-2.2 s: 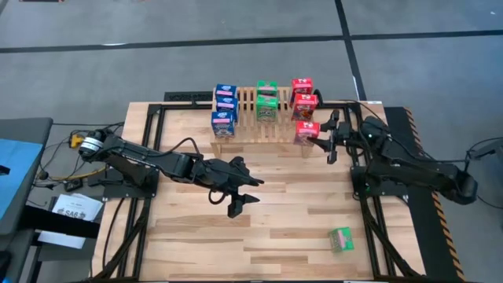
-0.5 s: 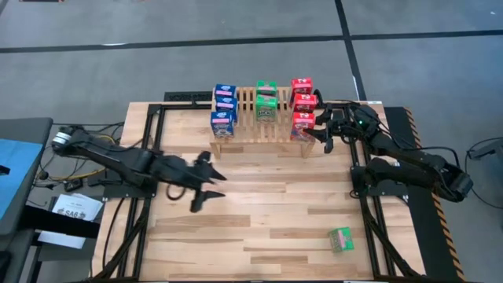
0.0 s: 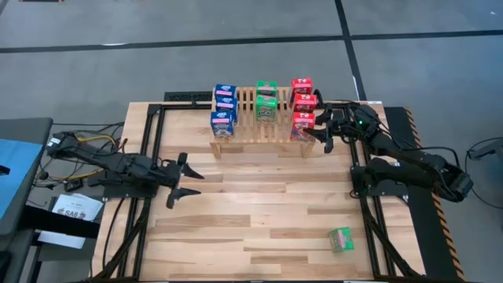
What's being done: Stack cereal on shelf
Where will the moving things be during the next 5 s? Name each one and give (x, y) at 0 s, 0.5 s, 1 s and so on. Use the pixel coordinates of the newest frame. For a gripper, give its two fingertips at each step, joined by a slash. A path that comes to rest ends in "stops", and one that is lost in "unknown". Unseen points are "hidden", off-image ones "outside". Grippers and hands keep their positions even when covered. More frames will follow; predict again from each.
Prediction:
robot's right gripper: (303, 129)/(303, 120) (303, 129)/(303, 120) (303, 129)/(303, 120) (303, 129)/(303, 120) (303, 129)/(303, 120) (303, 129)/(303, 120) (303, 129)/(303, 119) (305, 128)/(306, 113) (313, 128)/(316, 110) (324, 129)/(327, 109) (329, 144)/(331, 132)

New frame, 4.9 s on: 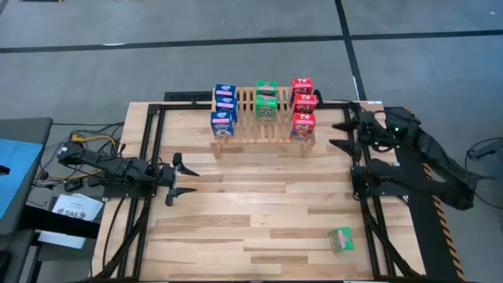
green cereal box: (341, 240) (341, 240) (341, 240) (341, 240) (341, 240) (341, 240) (341, 240) (329, 234) (314, 223) (294, 203) (275, 183)
robot's right gripper: (327, 140)/(330, 125) (326, 163)/(332, 160) (323, 195)/(336, 193) (329, 217)/(345, 213) (333, 232)/(352, 227) (334, 239)/(351, 231) (333, 241)/(347, 235) (331, 240)/(339, 236) (310, 224)/(317, 217) (288, 192)/(292, 184) (278, 187)/(280, 177)

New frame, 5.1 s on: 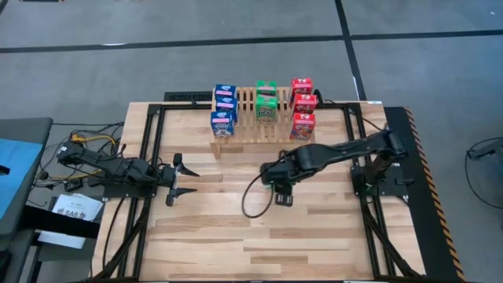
robot's right gripper: (278, 187)/(279, 178) (279, 190)/(279, 180) (272, 189)/(272, 179) (270, 187)/(270, 177) (268, 189)/(267, 177) (269, 190)/(268, 176) (269, 185)/(269, 170) (281, 191)/(281, 173) (293, 204)/(293, 186) (298, 193)/(296, 178) (309, 188)/(306, 174)

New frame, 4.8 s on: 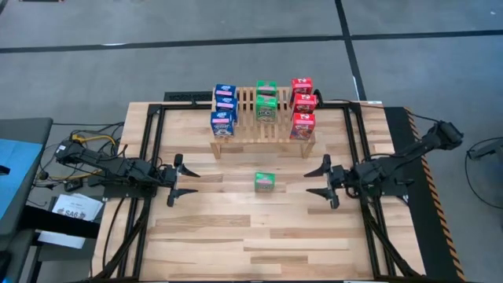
robot's left gripper: (201, 177)/(198, 190) (201, 177)/(198, 190) (201, 177)/(198, 190) (201, 177)/(198, 190) (201, 177)/(198, 190) (201, 177)/(198, 190) (200, 169)/(200, 182) (197, 159)/(196, 174) (221, 164)/(221, 179) (244, 165)/(245, 180) (256, 169)/(256, 183)

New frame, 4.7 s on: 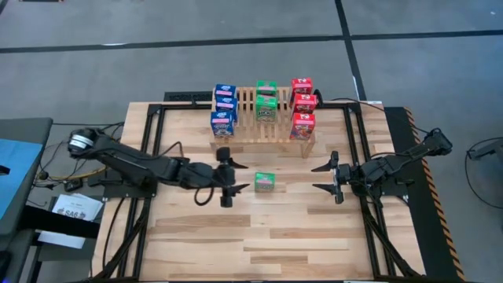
green cereal box: (264, 182) (264, 182) (264, 182) (264, 182) (264, 182) (264, 182) (264, 182) (265, 184) (263, 169) (259, 145) (262, 130)
robot's left gripper: (249, 167)/(250, 182) (258, 168)/(259, 183) (263, 169)/(264, 182) (264, 169)/(264, 183) (262, 166)/(262, 185) (263, 167)/(264, 185) (263, 172)/(263, 186) (264, 176)/(264, 185) (265, 170)/(265, 179) (254, 139)/(255, 149) (259, 121)/(260, 131)

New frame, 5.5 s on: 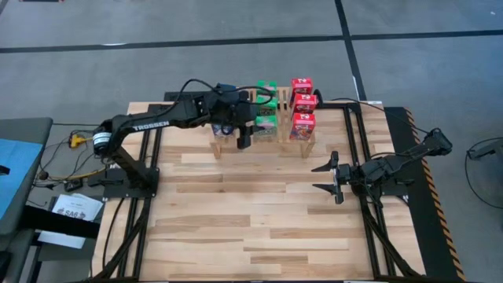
robot's left gripper: (263, 118)/(264, 127) (262, 118)/(262, 127) (263, 119)/(264, 128) (264, 118)/(264, 127) (262, 111)/(264, 127) (257, 105)/(259, 122) (237, 142)/(234, 161) (216, 160)/(214, 178) (203, 166)/(201, 183) (200, 167)/(199, 183) (200, 163)/(200, 179)

